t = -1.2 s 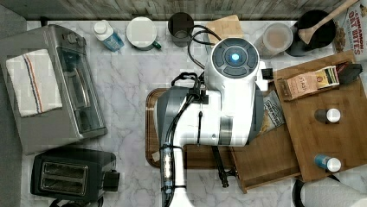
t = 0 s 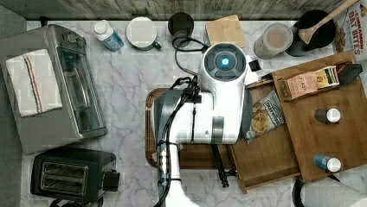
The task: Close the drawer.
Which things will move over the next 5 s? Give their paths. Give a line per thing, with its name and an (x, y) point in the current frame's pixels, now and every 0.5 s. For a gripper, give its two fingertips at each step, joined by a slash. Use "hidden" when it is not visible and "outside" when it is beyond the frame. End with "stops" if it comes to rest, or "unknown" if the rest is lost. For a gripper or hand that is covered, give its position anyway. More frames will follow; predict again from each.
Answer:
wooden drawer with black handle: (263, 133) (263, 133) (263, 133) (263, 133) (263, 133) (263, 133) (263, 133) (263, 133) (270, 131) (276, 129) (290, 125)
bag of potato chips: (260, 118) (260, 118) (260, 118) (260, 118) (260, 118) (260, 118) (260, 118) (260, 118) (264, 118) (271, 117) (283, 114)
robot gripper: (220, 91)/(225, 107) (203, 105)/(211, 118) (191, 128)/(200, 137) (183, 145)/(189, 150) (180, 146)/(186, 150) (181, 144)/(186, 147) (188, 144)/(193, 148) (196, 145)/(200, 149) (214, 143)/(218, 146) (222, 141)/(227, 144) (237, 138)/(241, 141)

